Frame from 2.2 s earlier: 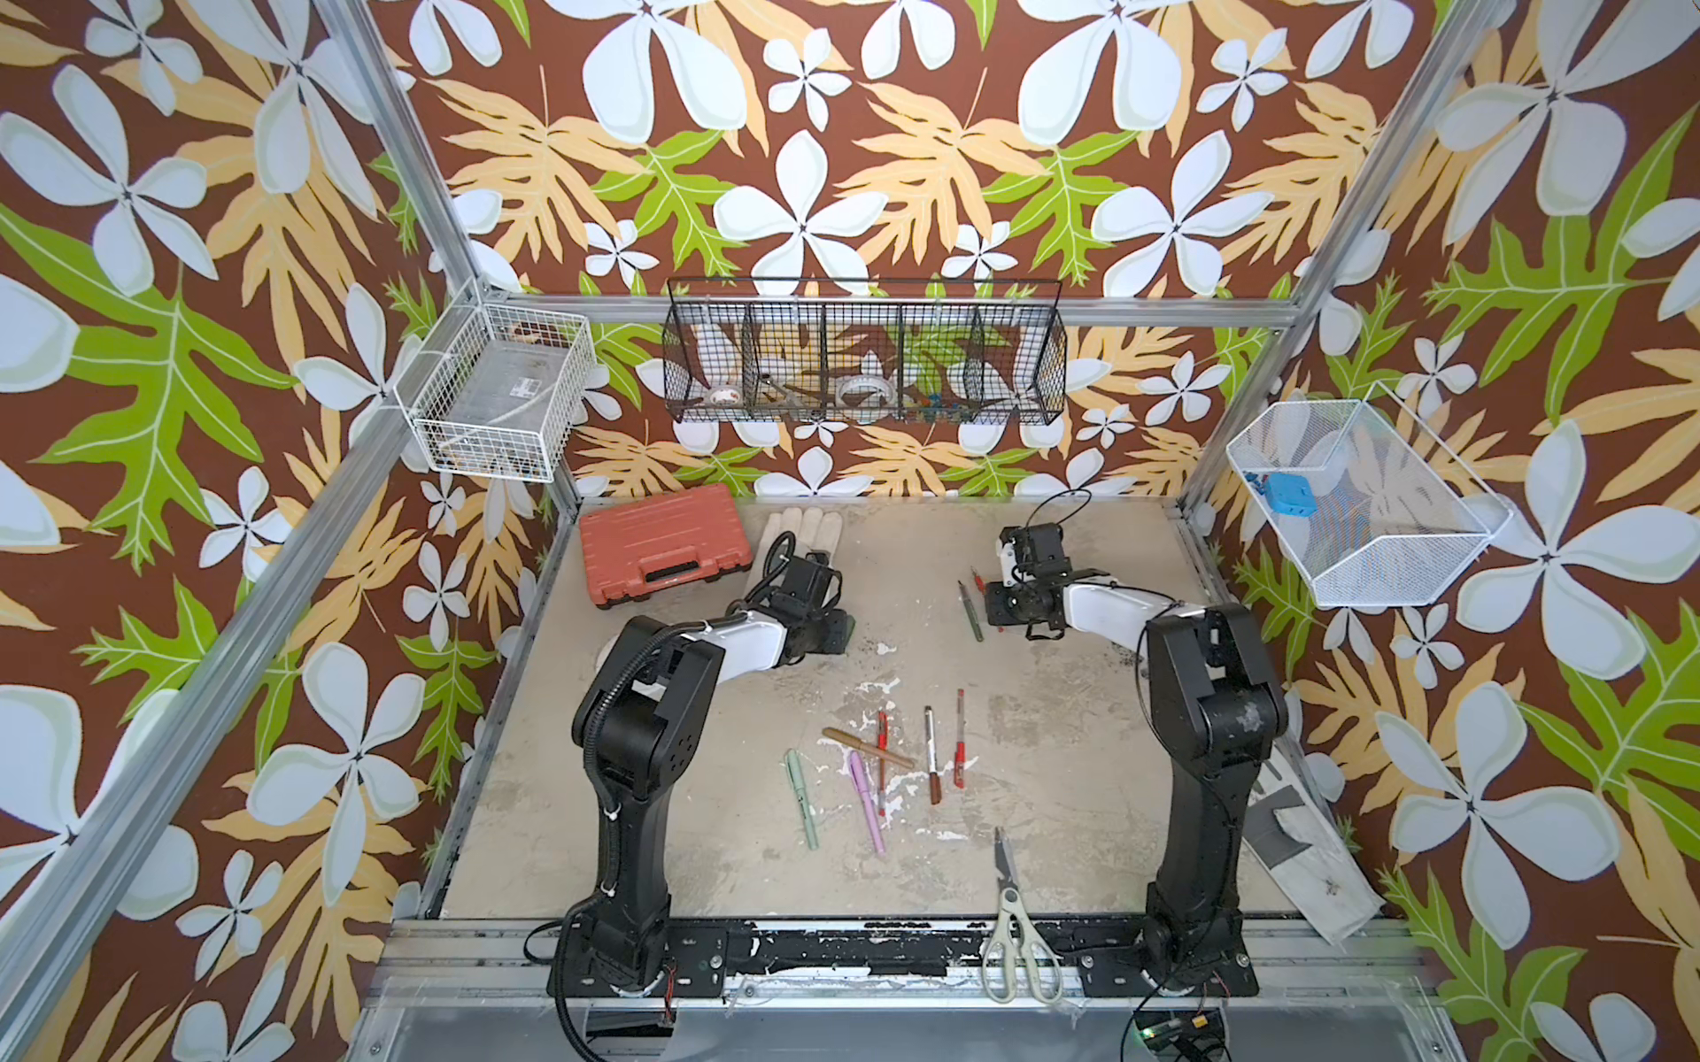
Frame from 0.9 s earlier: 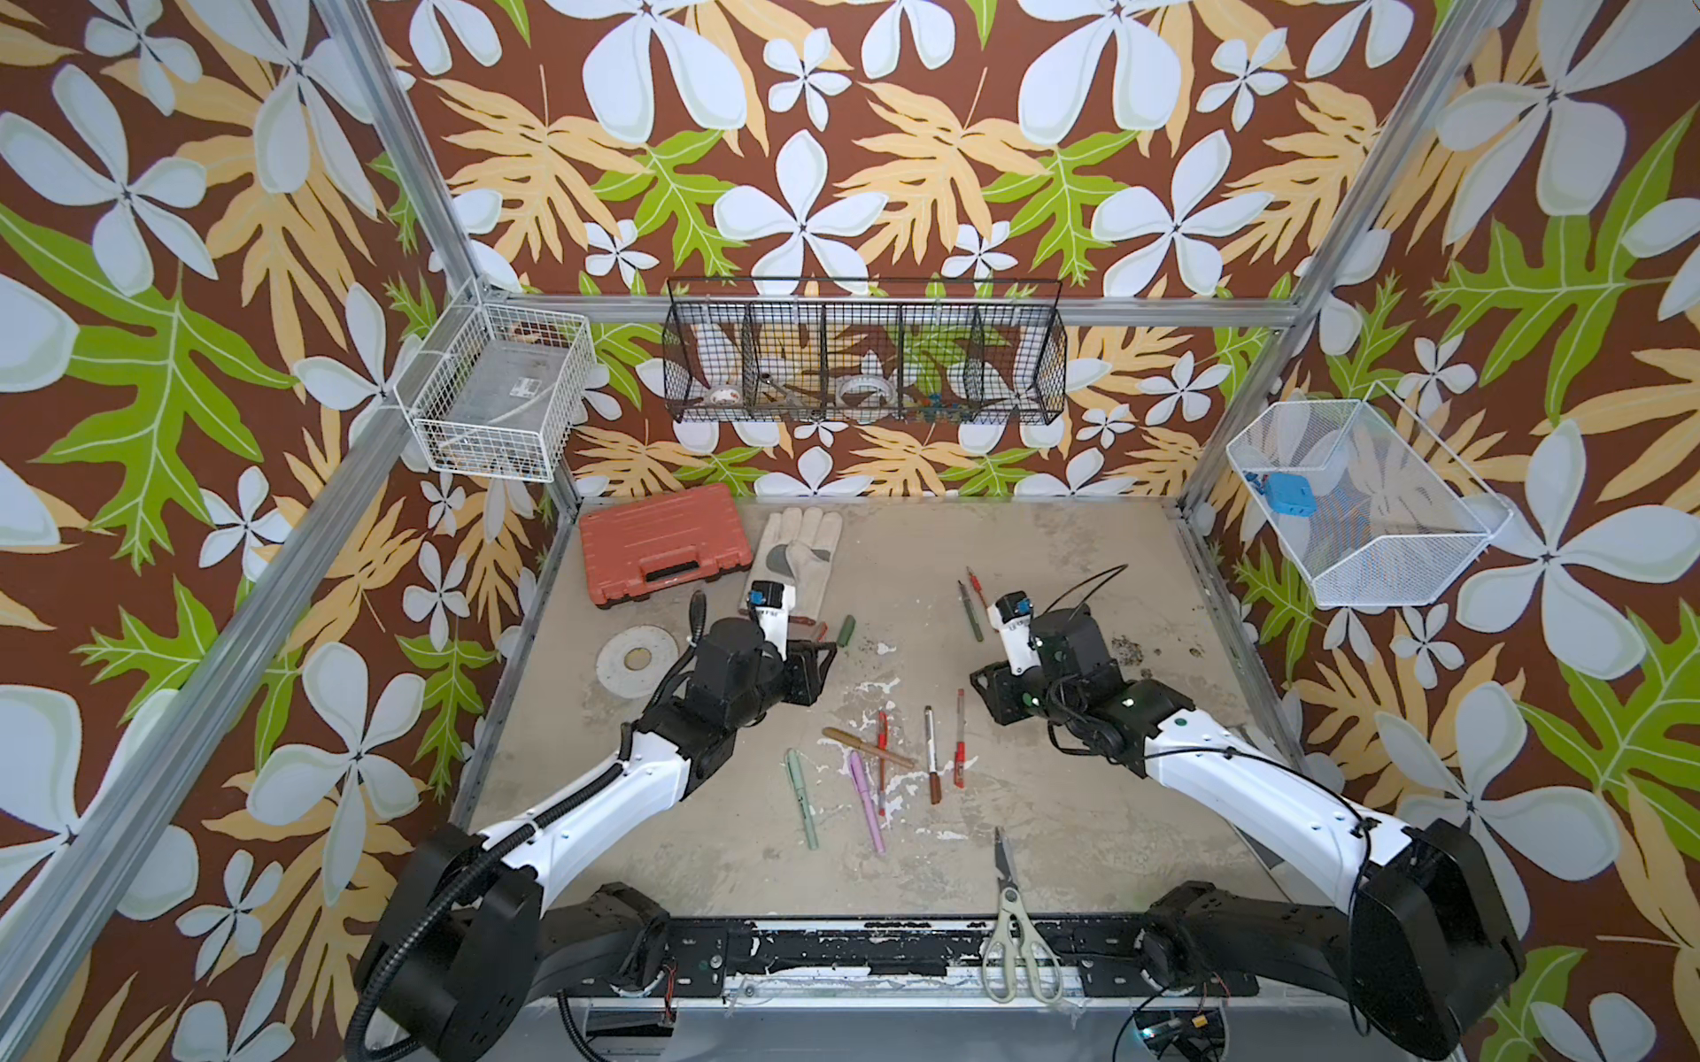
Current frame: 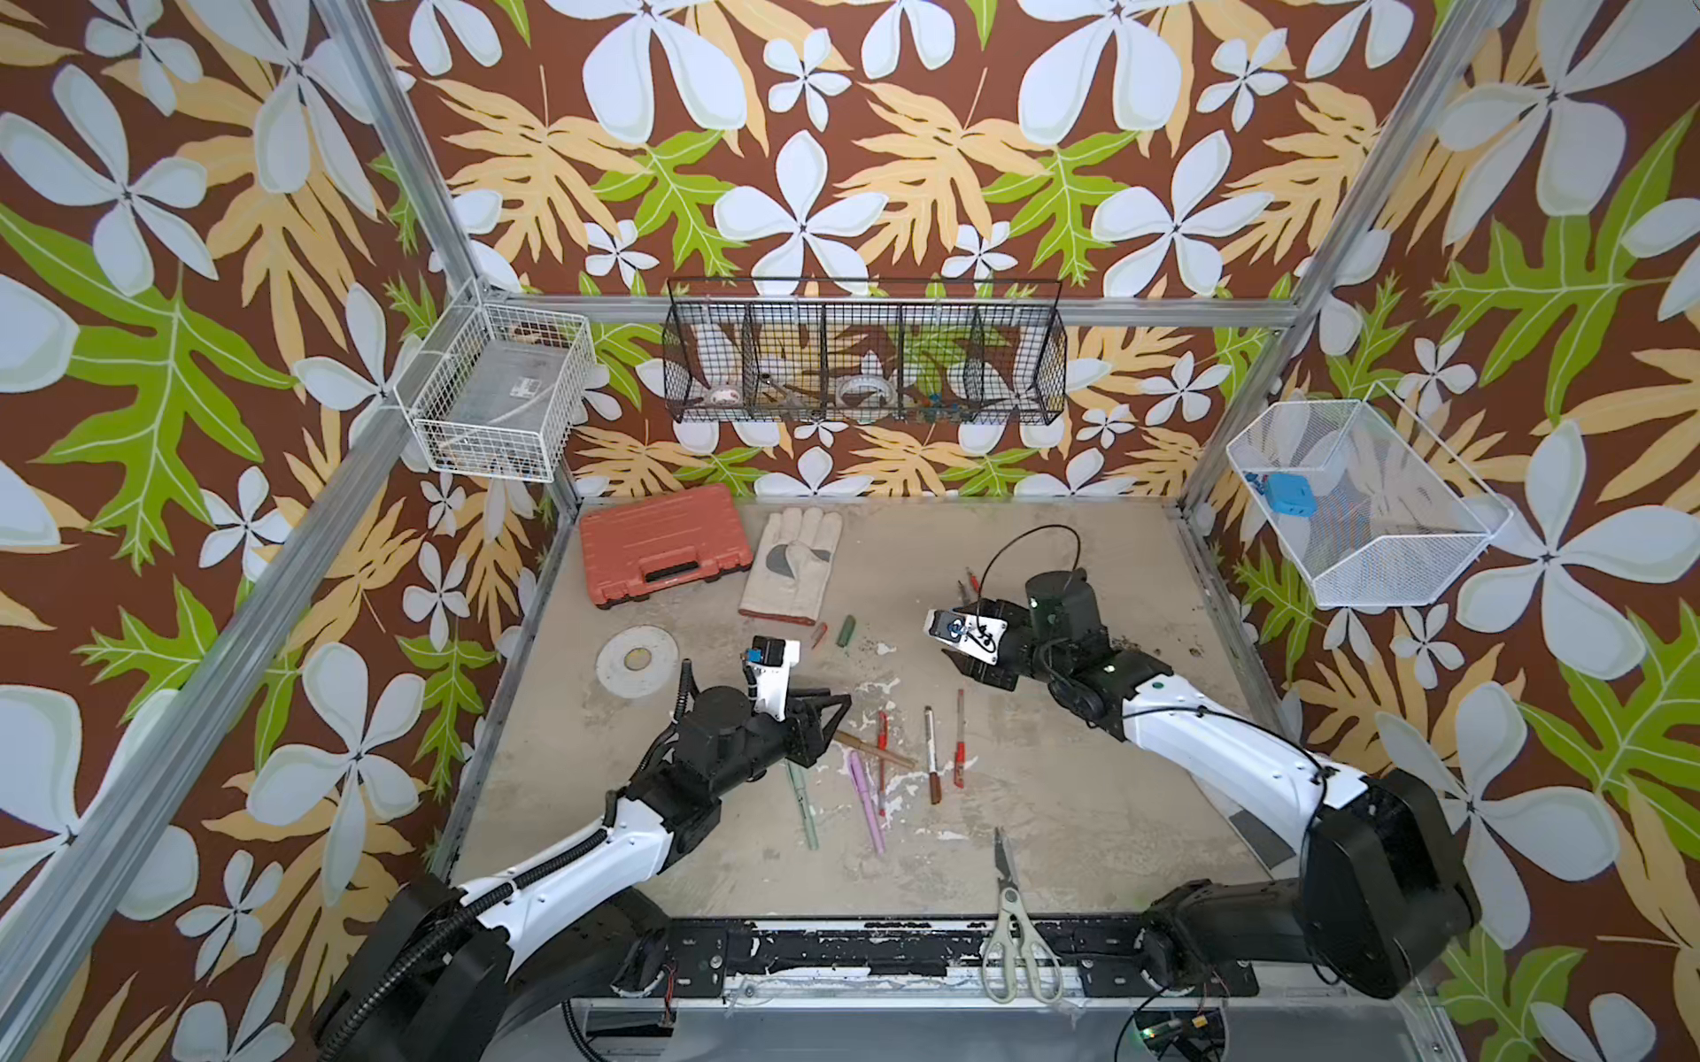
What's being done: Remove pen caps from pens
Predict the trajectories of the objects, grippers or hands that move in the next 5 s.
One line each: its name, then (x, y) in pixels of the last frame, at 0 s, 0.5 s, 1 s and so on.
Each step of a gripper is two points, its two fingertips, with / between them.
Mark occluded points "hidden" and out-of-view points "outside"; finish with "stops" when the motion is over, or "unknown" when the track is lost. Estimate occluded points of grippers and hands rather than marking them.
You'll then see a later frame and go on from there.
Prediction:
red pen: (959, 738) (959, 738) (959, 738) hidden hidden hidden hidden hidden (916, 650) (910, 658) (887, 684)
red pen cap: (959, 775) (959, 775) (959, 775) hidden hidden hidden hidden hidden (912, 616) (909, 625) (883, 652)
robot's left gripper: (831, 694)/(850, 701) (821, 691)/(841, 698) (819, 692)/(839, 698) (818, 690)/(836, 696) (819, 690)/(836, 696) (820, 691)/(837, 697) (819, 691)/(837, 697) (823, 700)/(841, 708) (841, 696)/(858, 711) (874, 654)/(889, 672) (875, 654)/(890, 672)
robot's right gripper: (943, 650)/(954, 614) (986, 716)/(972, 684) (976, 723)/(956, 700) (973, 726)/(959, 713) (983, 743)/(975, 733) (989, 752)/(987, 750) (985, 733)/(985, 732) (931, 666)/(932, 666) (913, 676)/(913, 675) (910, 684)/(910, 683) (885, 713)/(886, 712)

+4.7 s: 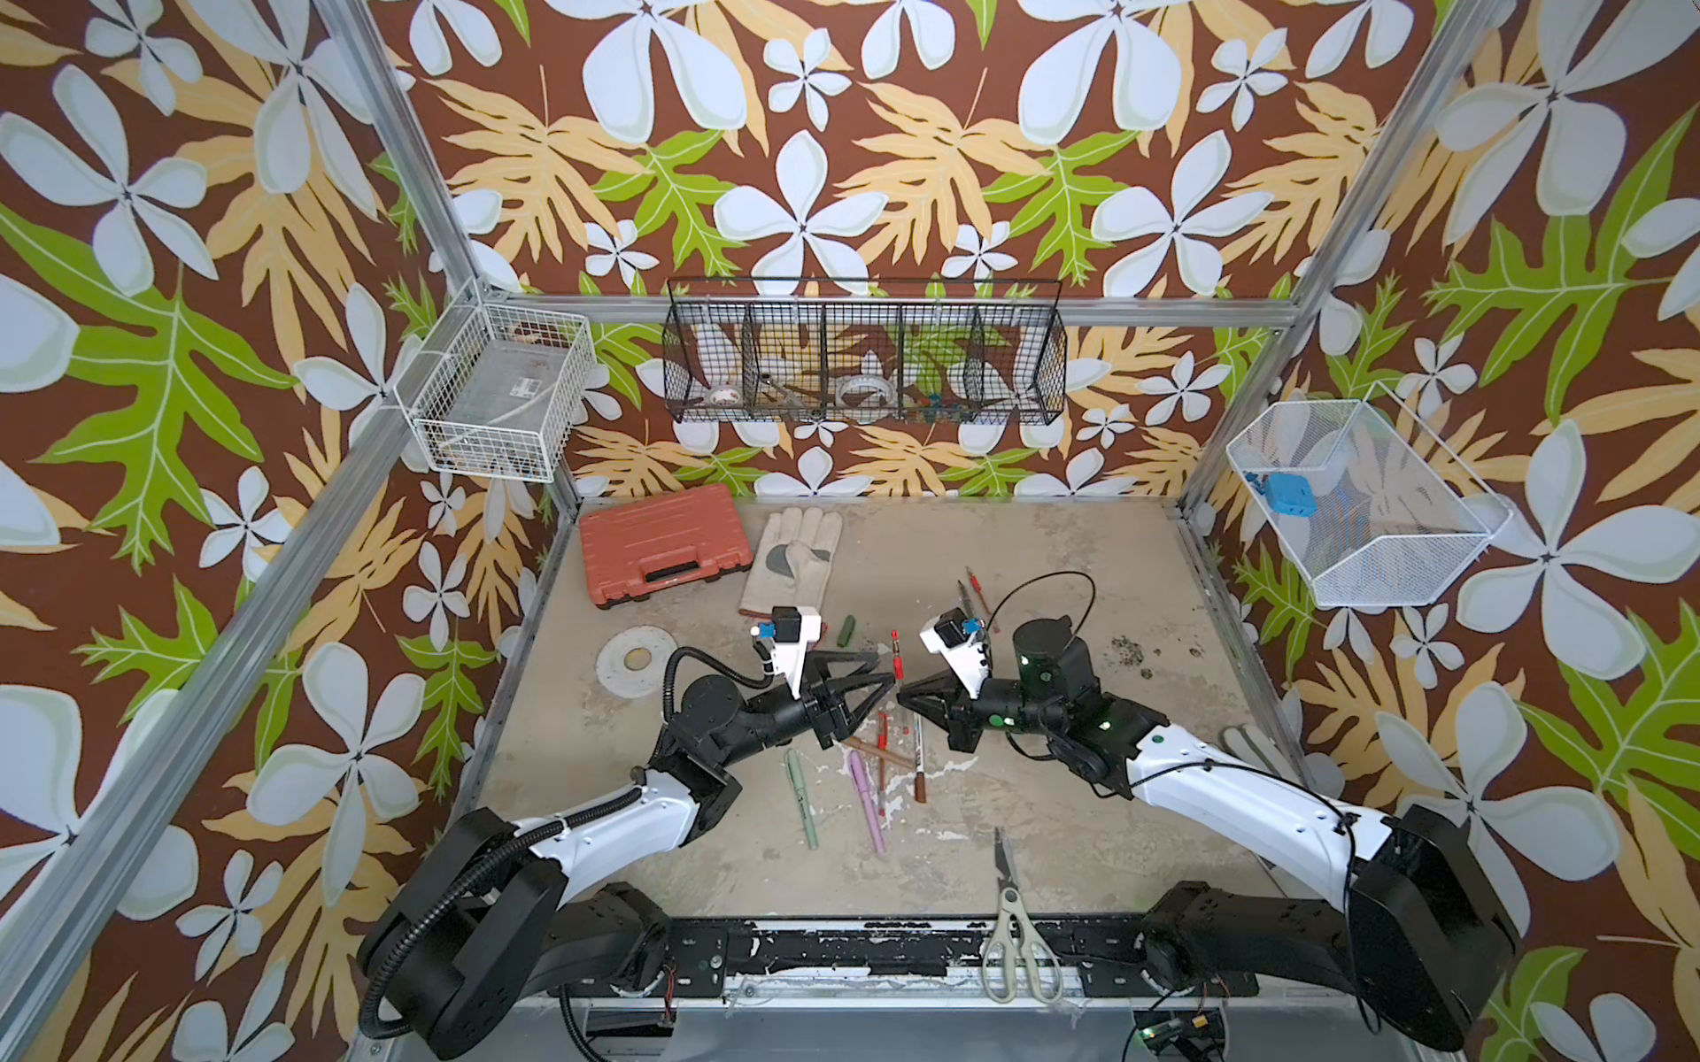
red pen: (898, 674) (880, 690) (874, 693) (874, 693) (877, 698) (878, 704) (869, 708) (860, 712) (862, 722) (869, 735) (889, 727)
red pen cap: (895, 643) (875, 658) (869, 661) (871, 661) (877, 668) (874, 675) (857, 677) (843, 679) (829, 670) (812, 654) (806, 643)
robot's left gripper: (878, 659)/(892, 678) (875, 654)/(890, 670) (873, 655)/(884, 667) (878, 660)/(881, 665) (885, 672)/(888, 676) (884, 671)/(887, 675) (858, 673)/(862, 676) (844, 669)/(848, 671) (835, 674)/(839, 675) (827, 678)/(831, 679) (791, 639)/(795, 639)
robot's right gripper: (899, 697)/(899, 696) (876, 719)/(876, 718) (874, 719)/(875, 718) (873, 732)/(885, 704) (871, 725)/(877, 709) (871, 721)/(872, 719) (861, 726)/(862, 724) (859, 723)/(860, 721) (858, 725)/(859, 723) (851, 733)/(852, 731) (887, 741)/(888, 739)

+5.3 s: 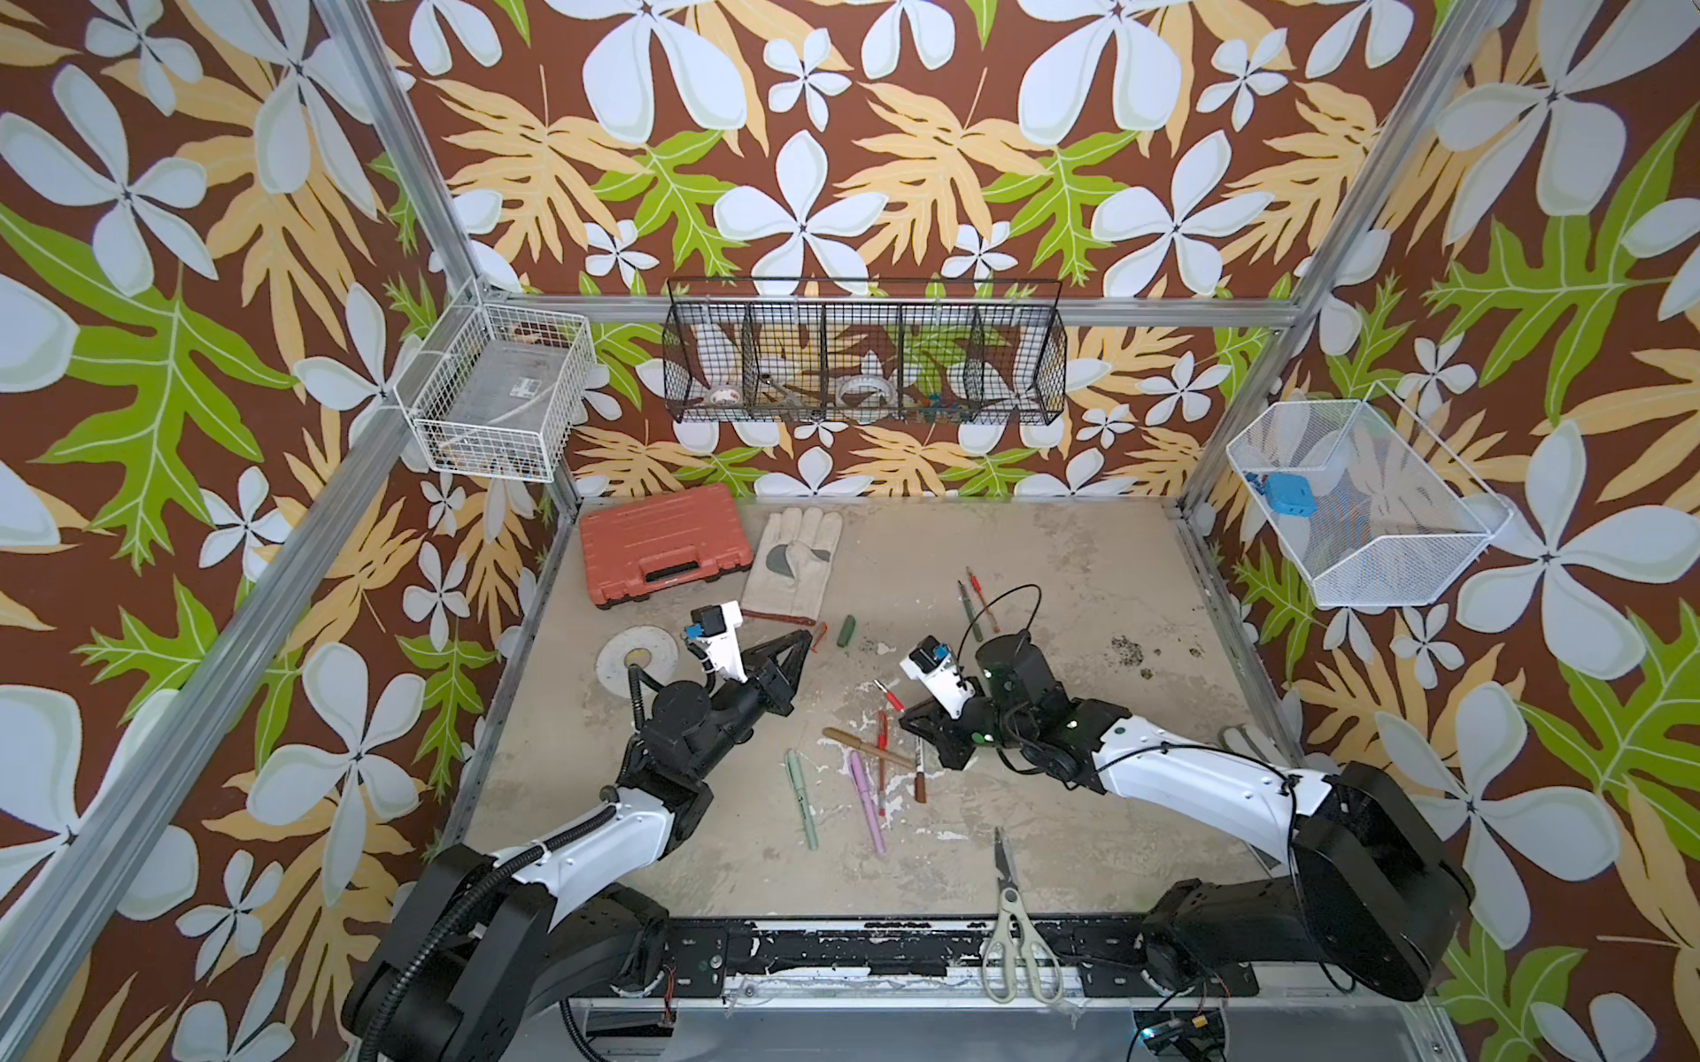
red pen: (906, 714) (935, 677) (968, 659) (981, 652) (983, 653) (984, 650) (987, 642) (996, 616) stops
robot's left gripper: (804, 635)/(808, 635) (836, 640)/(841, 640) (833, 652)/(839, 652) (830, 655)/(836, 655) (832, 653)/(838, 653) (825, 655)/(836, 655) (809, 650)/(828, 649) stops
robot's right gripper: (902, 722)/(903, 721) (932, 684)/(933, 683) (966, 658)/(967, 658) (970, 658)/(972, 657) (975, 657)/(977, 657) (972, 661)/(974, 661) (980, 646)/(981, 645) (986, 612)/(987, 612) (998, 598)/(1000, 598) stops

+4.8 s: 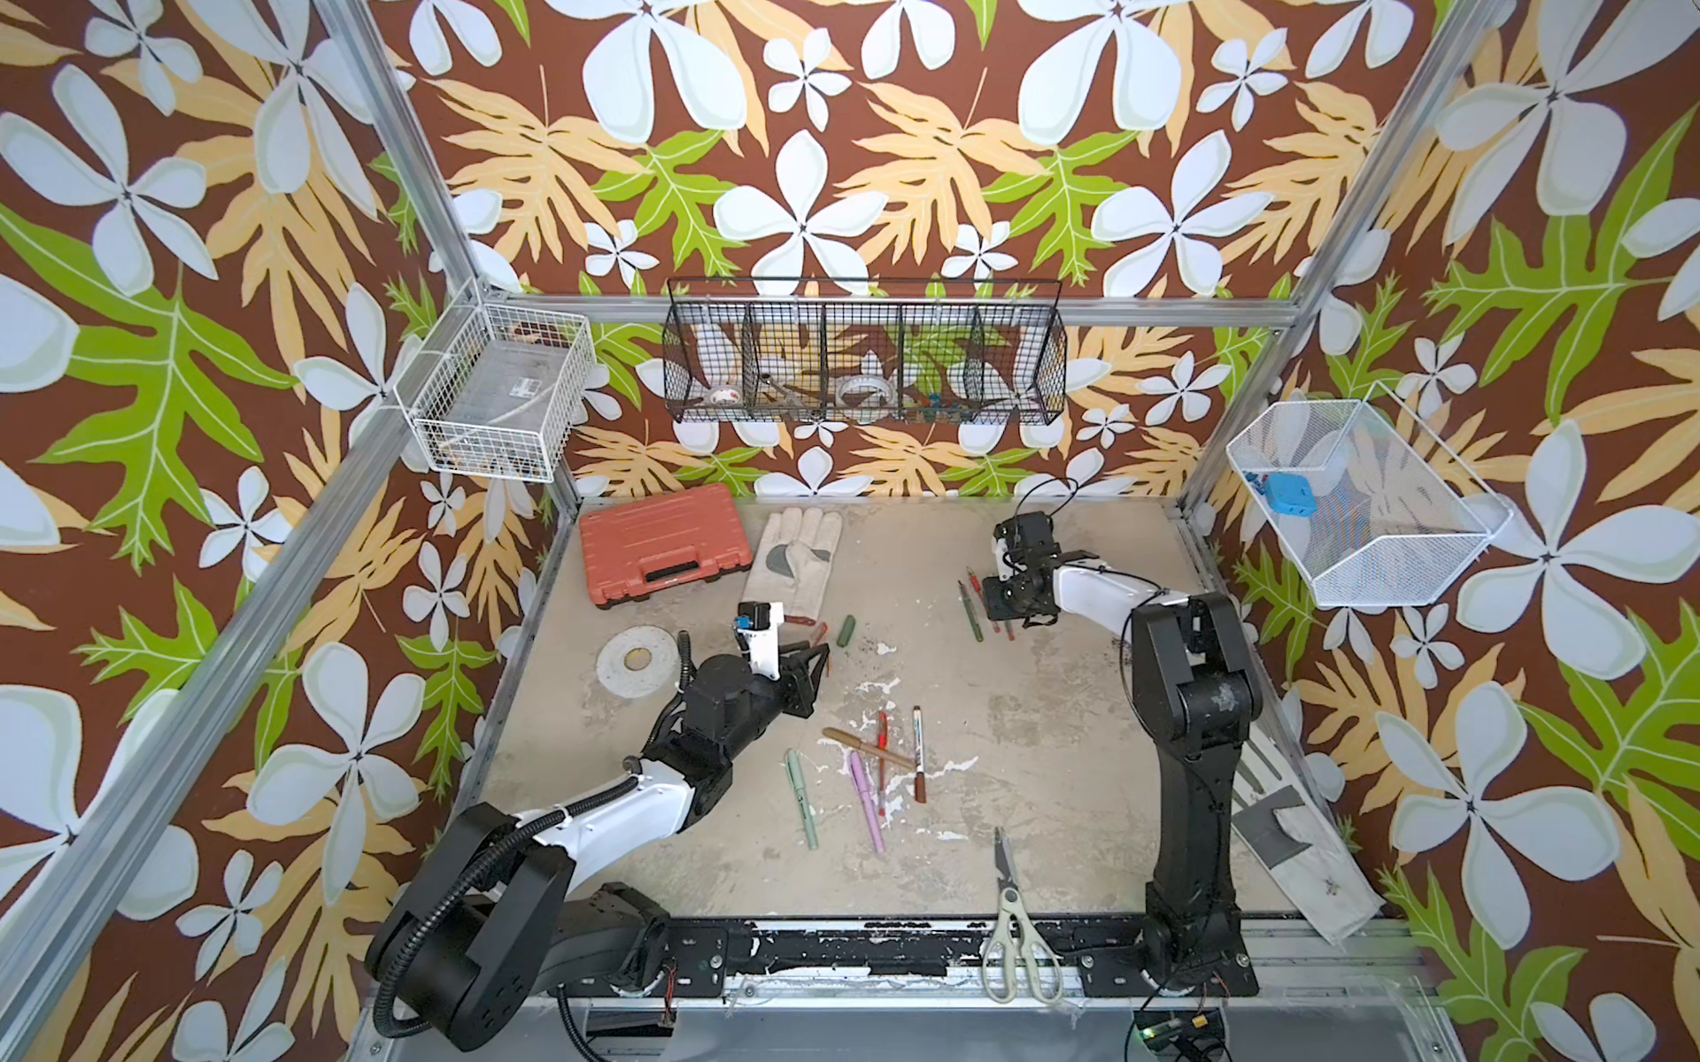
tan pen: (869, 746) (869, 746) (869, 746) (869, 746) (869, 746) (869, 746) (867, 746) (867, 727) (868, 695) (864, 677) (861, 678)
tan pen cap: (839, 735) (839, 735) (839, 735) (839, 735) (839, 735) (839, 735) (838, 734) (840, 710) (845, 673) (843, 655) (839, 654)
robot's left gripper: (810, 645)/(828, 649) (806, 645)/(824, 648) (820, 645)/(838, 649) (842, 656)/(860, 660) (818, 677)/(836, 676) (817, 686)/(835, 684) (816, 685)/(834, 684) (817, 677)/(836, 675) (822, 648)/(846, 643) (830, 643)/(847, 638) (836, 637)/(838, 636)
robot's right gripper: (995, 604)/(1003, 603) (997, 591)/(1008, 590) (993, 603)/(1014, 601) (920, 690)/(937, 681) (888, 745)/(904, 727) (881, 767)/(895, 749) (884, 769)/(893, 758) (887, 742)/(888, 741) (889, 692)/(891, 691) (871, 691)/(872, 689) (867, 695)/(868, 694)

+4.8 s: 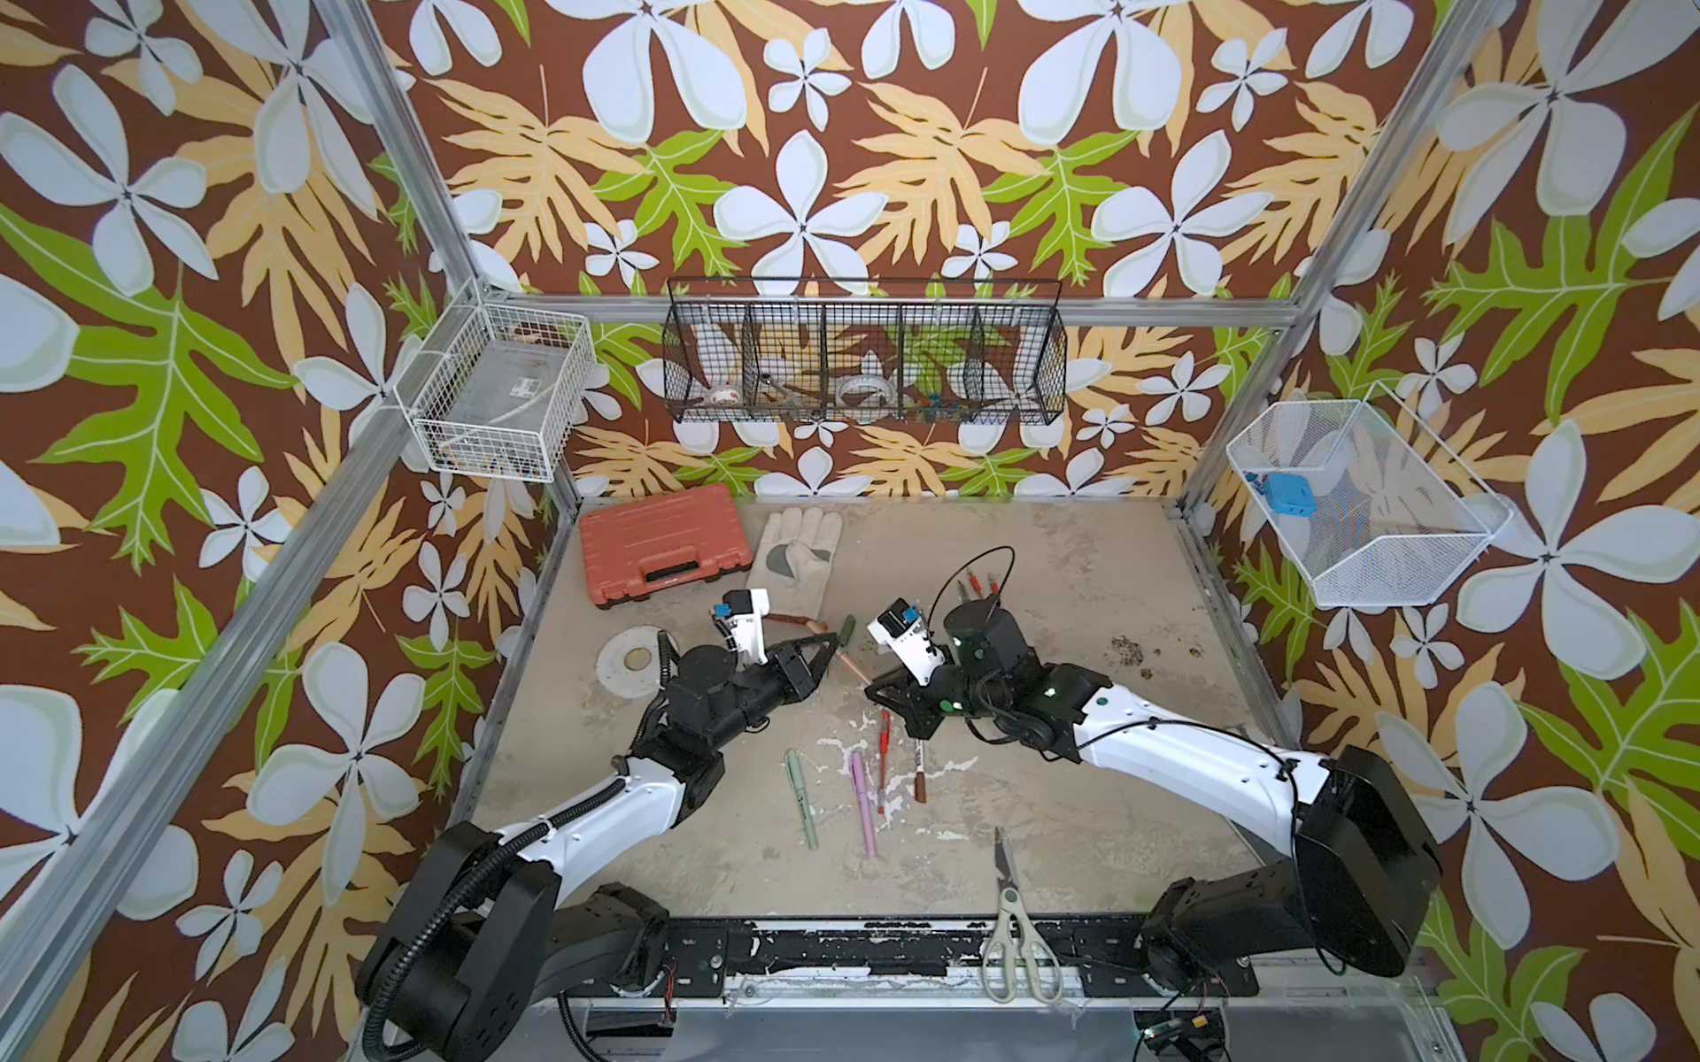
tan pen: (861, 677) (861, 680) (861, 682) (858, 685) (853, 682) (853, 686) (853, 688) (846, 680) (845, 676) (847, 676) (861, 712)
tan pen cap: (839, 653) (839, 656) (839, 658) (837, 658) (834, 658) (834, 660) (834, 661) (828, 653) (825, 648) (825, 645) (797, 597)
robot's left gripper: (830, 641)/(838, 639) (834, 641)/(837, 640) (830, 643)/(840, 640) (836, 639)/(838, 638) (833, 643)/(837, 641) (837, 648)/(841, 648) (838, 650)/(841, 649) (825, 641)/(829, 639) (827, 634)/(831, 633) (822, 629)/(825, 628) (799, 591)/(802, 590)
robot's right gripper: (867, 693)/(869, 691) (868, 698)/(869, 696) (868, 702)/(869, 700) (866, 707)/(867, 706) (845, 702)/(858, 683) (836, 694)/(843, 685) (836, 695)/(837, 692) (830, 687)/(832, 685) (835, 685)/(836, 683) (835, 677)/(838, 675) (864, 720)/(865, 718)

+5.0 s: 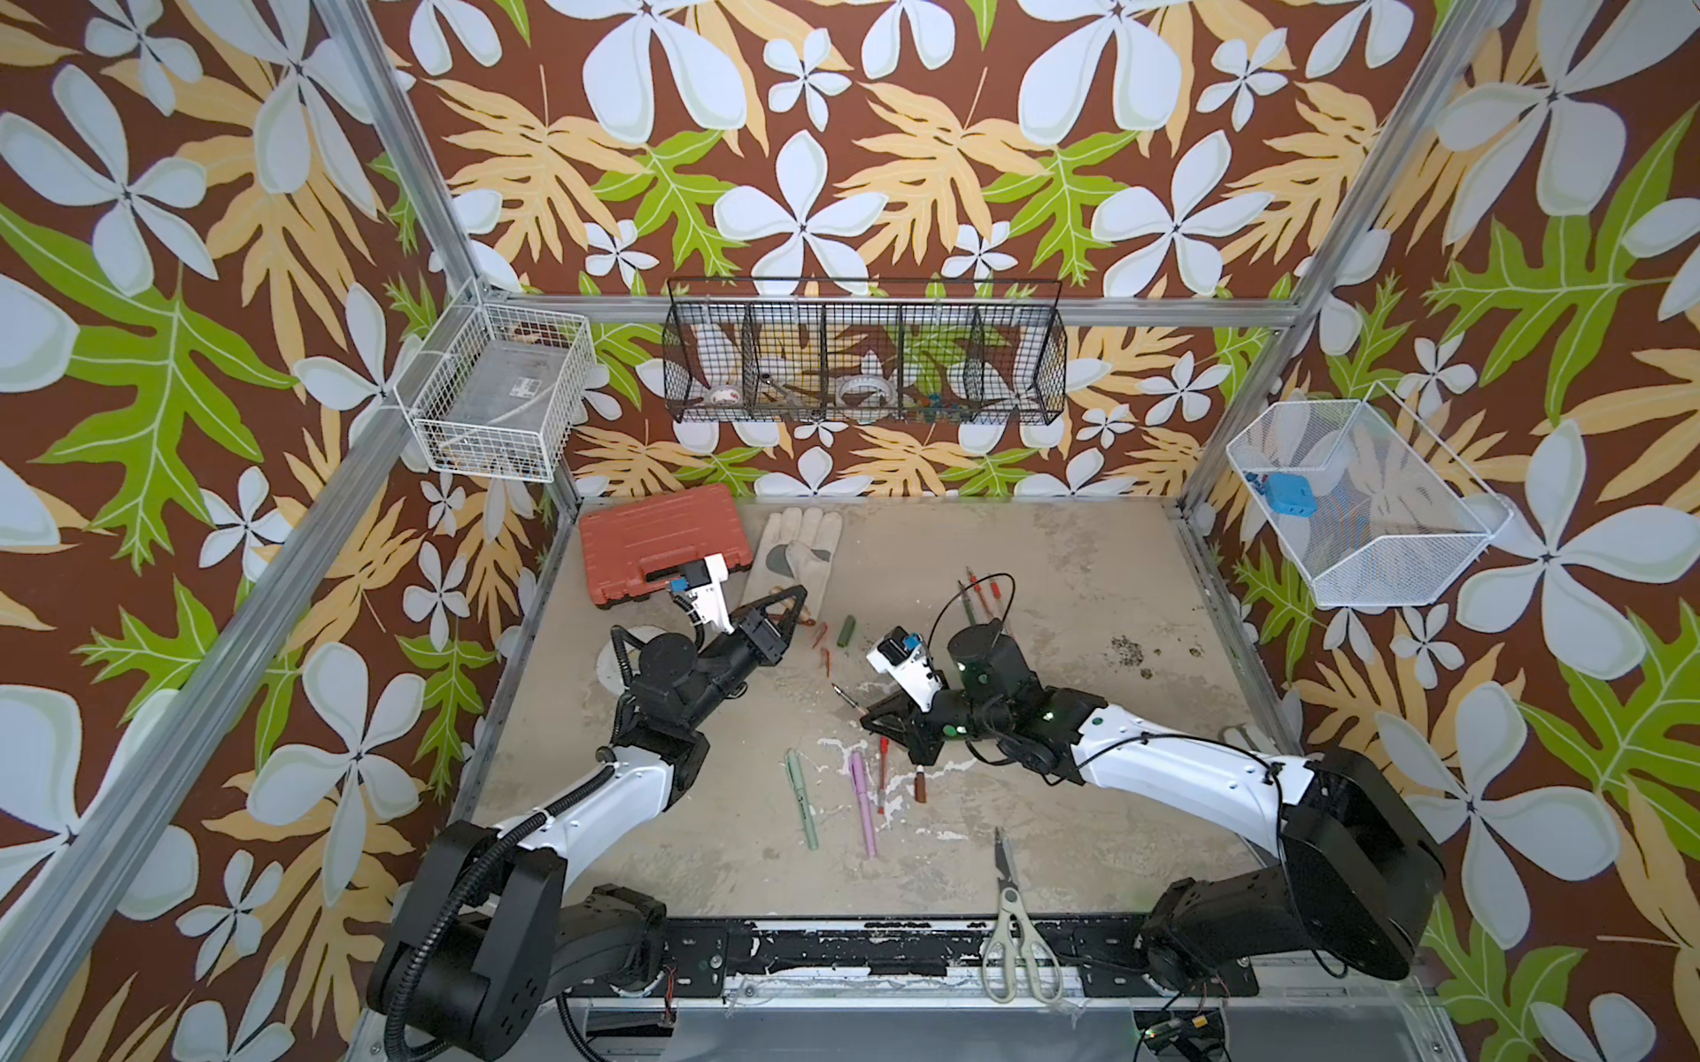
tan pen: (861, 712) (897, 680) (930, 658) (945, 658) (954, 657) (955, 657) (972, 644) (1004, 616) stops
tan pen cap: (797, 597) (799, 611) (802, 621) hidden hidden hidden hidden (800, 653) hidden hidden hidden
robot's left gripper: (799, 591)/(802, 590) (791, 593)/(796, 591) (794, 626)/(801, 625) (796, 643)/(803, 641) (802, 653)/(808, 652) (797, 653)/(811, 650) (783, 650)/(807, 645) (812, 650)/(835, 653) (850, 655)/(873, 663) stops
robot's right gripper: (864, 720)/(865, 718) (890, 687)/(892, 685) (932, 663)/(934, 662) (946, 663)/(949, 662) (950, 664)/(952, 663) (951, 663)/(953, 662) (960, 657)/(963, 656) (1015, 613)/(1017, 613) (1013, 599)/(1015, 599) (1006, 606)/(1014, 606) (1012, 599)/(1028, 599)

